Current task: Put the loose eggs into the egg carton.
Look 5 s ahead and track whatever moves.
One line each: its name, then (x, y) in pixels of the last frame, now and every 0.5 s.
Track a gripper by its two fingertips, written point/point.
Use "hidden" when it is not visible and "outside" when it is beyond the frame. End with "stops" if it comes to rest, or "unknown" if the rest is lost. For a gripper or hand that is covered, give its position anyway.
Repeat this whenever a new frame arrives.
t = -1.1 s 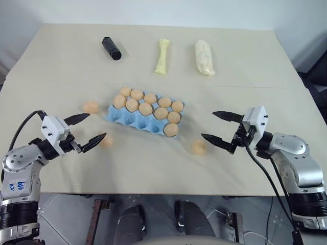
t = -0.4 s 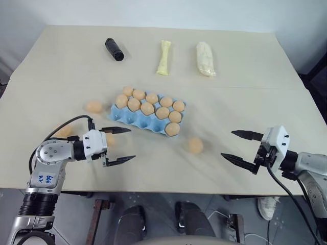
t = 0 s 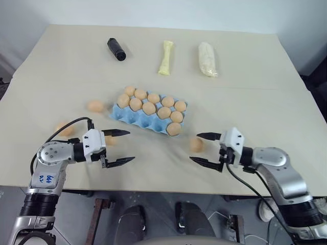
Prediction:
brown egg: (197, 145) (196, 145) (164, 118) (156, 123) (156, 123) (157, 123) (157, 123) (158, 123) stops
brown egg: (108, 138) (108, 138) (106, 139) (104, 140) (105, 139) (106, 139) (107, 139) (116, 135) (130, 128) (145, 120) (146, 120)
brown egg: (65, 129) (65, 131) (62, 132) (59, 133) (62, 133) (63, 132) (63, 132) (63, 131) (64, 131) (65, 131) (67, 130)
left gripper: (130, 133)/(135, 157) (124, 133)/(132, 157) (113, 125)/(125, 145) (108, 126)/(121, 145) (91, 128)/(107, 145) (76, 137)/(94, 152) (101, 132)/(114, 144) (109, 128)/(122, 139) (110, 121)/(125, 136) (111, 114)/(128, 132) (51, 141)/(76, 145)
right gripper: (196, 135)/(189, 157) (188, 138)/(183, 150) (155, 109)/(151, 122) (158, 108)/(151, 129) (192, 122)/(186, 146) (197, 128)/(192, 153) (188, 133)/(185, 159) (185, 133)/(181, 159) (185, 132)/(179, 158) (184, 131)/(178, 156) (175, 128)/(170, 155)

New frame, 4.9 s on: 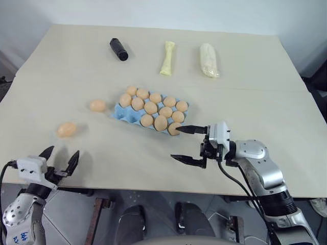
brown egg: (67, 130) (66, 131) (64, 132) (85, 127) (111, 121) (130, 116) stops
brown egg: (98, 106) (96, 106) (95, 106) (95, 106) (95, 106) (95, 106) (97, 106) (97, 105) (96, 106) (100, 97) (118, 111)
left gripper: (54, 145)/(79, 150) (36, 124)/(64, 126) (59, 124)/(79, 127) (78, 117)/(93, 124) (98, 108)/(114, 121) (100, 103)/(118, 120) (63, 126)/(86, 134) (73, 107)/(94, 112) (93, 96)/(108, 101) (103, 85)/(113, 94) (115, 91)/(130, 106)
right gripper: (175, 128)/(170, 155) (173, 128)/(168, 154) (172, 131)/(167, 157) (173, 132)/(166, 157) (176, 131)/(168, 156) (178, 131)/(170, 155) (177, 129)/(170, 153) (178, 127)/(170, 151) (180, 122)/(171, 147) (185, 115)/(174, 139) (185, 114)/(174, 138)

